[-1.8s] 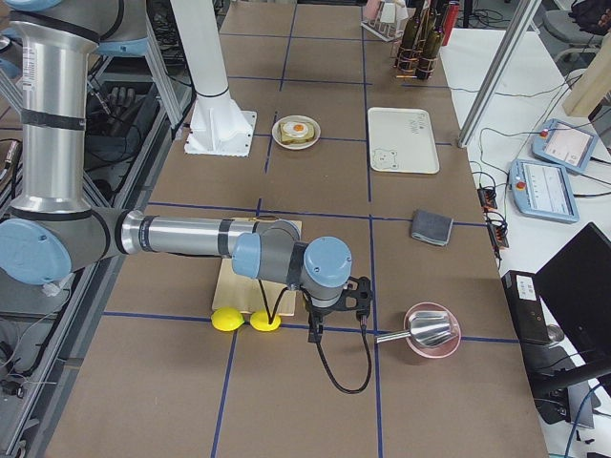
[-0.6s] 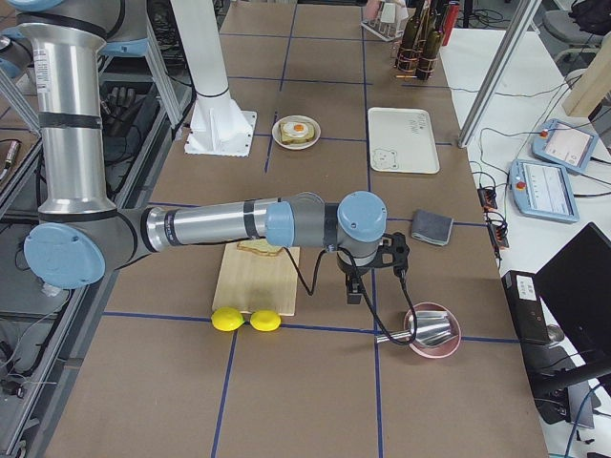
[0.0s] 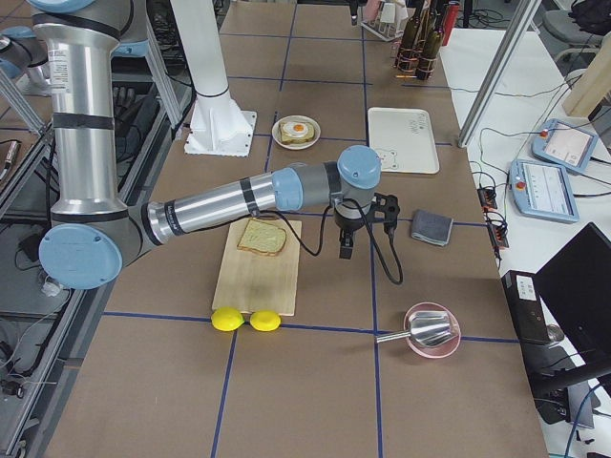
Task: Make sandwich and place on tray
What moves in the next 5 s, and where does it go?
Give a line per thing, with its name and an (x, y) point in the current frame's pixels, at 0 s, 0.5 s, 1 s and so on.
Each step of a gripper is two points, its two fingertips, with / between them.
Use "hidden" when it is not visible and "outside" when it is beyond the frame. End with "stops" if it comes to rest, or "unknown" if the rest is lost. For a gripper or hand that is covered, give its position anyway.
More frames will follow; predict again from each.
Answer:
robot's left gripper: (352, 22)/(352, 27) (344, 48)/(345, 52) (339, 57)/(342, 61) (337, 61)/(339, 65) stops
robot's right gripper: (347, 224)/(344, 254) (327, 213)/(323, 240) (306, 209)/(302, 235) (290, 216)/(285, 240) (272, 228)/(267, 252) (268, 239)/(262, 262) (267, 238)/(262, 259) (265, 234)/(261, 254) (263, 237)/(259, 257) (262, 242)/(258, 258) (260, 249)/(260, 251)

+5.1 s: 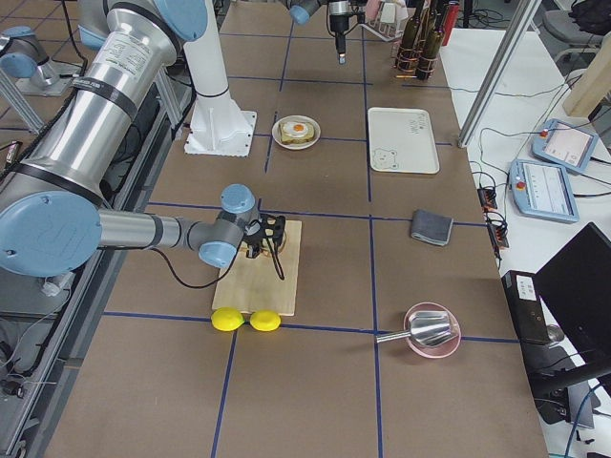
plain bread slice: (263, 238) (272, 213) (282, 189) (294, 154) (301, 127) (298, 127) stops
robot's left gripper: (338, 61)/(340, 65) (338, 61)/(340, 66) (338, 61)/(340, 66) (338, 62)/(340, 67) (338, 63)/(340, 67) (337, 63)/(340, 68) (337, 64)/(339, 69) (325, 79)/(326, 85) (306, 101)/(307, 107) (298, 112)/(299, 118) (293, 118)/(293, 121)
robot's right gripper: (261, 248)/(260, 251) (262, 237)/(262, 239) (275, 205)/(275, 207) (302, 157)/(302, 158) (300, 128)/(300, 129) (297, 129)/(296, 131) (299, 129)/(298, 133) (308, 119)/(305, 137) (318, 121)/(313, 141) stops

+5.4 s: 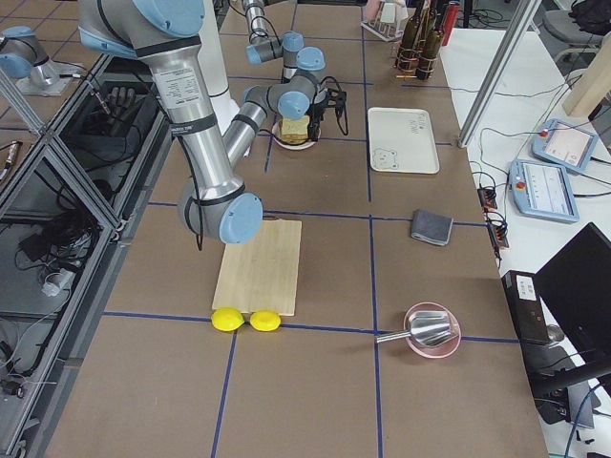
plain bread slice: (295, 128) (305, 123) (315, 117) (335, 115) (365, 116) (394, 116) (399, 120) (403, 124) stops
round white plate: (296, 133) (305, 128) (314, 124) (333, 123) (364, 123) (393, 124) (398, 129) (402, 133) stops
bread slice with fried egg: (297, 132) (306, 127) (315, 123) (334, 122) (365, 122) (394, 123) (398, 128) (402, 132) stops
robot's left gripper: (290, 120)/(291, 123) (291, 119)/(292, 119) (303, 110)/(303, 111) (318, 107)/(318, 107) (339, 113)/(340, 113) (369, 119)/(370, 119) (379, 125)/(380, 125) (378, 127)/(379, 127) (369, 120)/(376, 120) (351, 97)/(363, 98) (344, 72)/(351, 77)
robot's right gripper: (320, 122)/(315, 141) (319, 123)/(315, 142) (316, 127)/(314, 145) (316, 138)/(316, 157) (323, 158)/(327, 177) (330, 168)/(334, 189) (330, 166)/(334, 188) (331, 166)/(336, 188) (333, 167)/(337, 189) (337, 169)/(340, 191) (342, 173)/(344, 197)

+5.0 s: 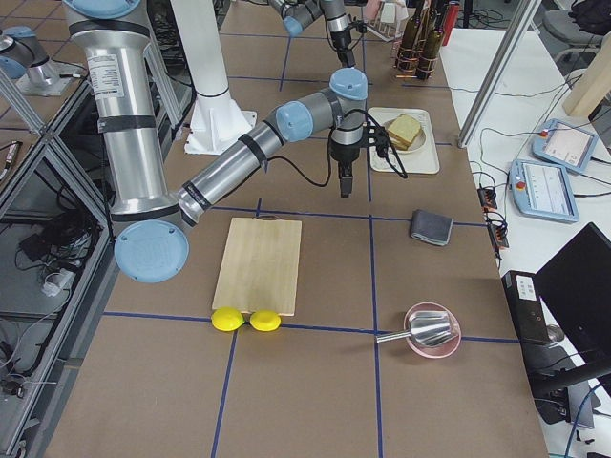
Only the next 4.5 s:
robot's left gripper: (344, 73)/(351, 78) (351, 44)/(351, 52) (358, 9)/(354, 19) outside outside stops
robot's right gripper: (342, 173)/(344, 196) (356, 202)/(358, 227) (355, 237)/(360, 266) (340, 256)/(344, 288) (338, 258)/(341, 291) (336, 270)/(337, 303) (331, 283)/(330, 317) (323, 294)/(322, 330) stops

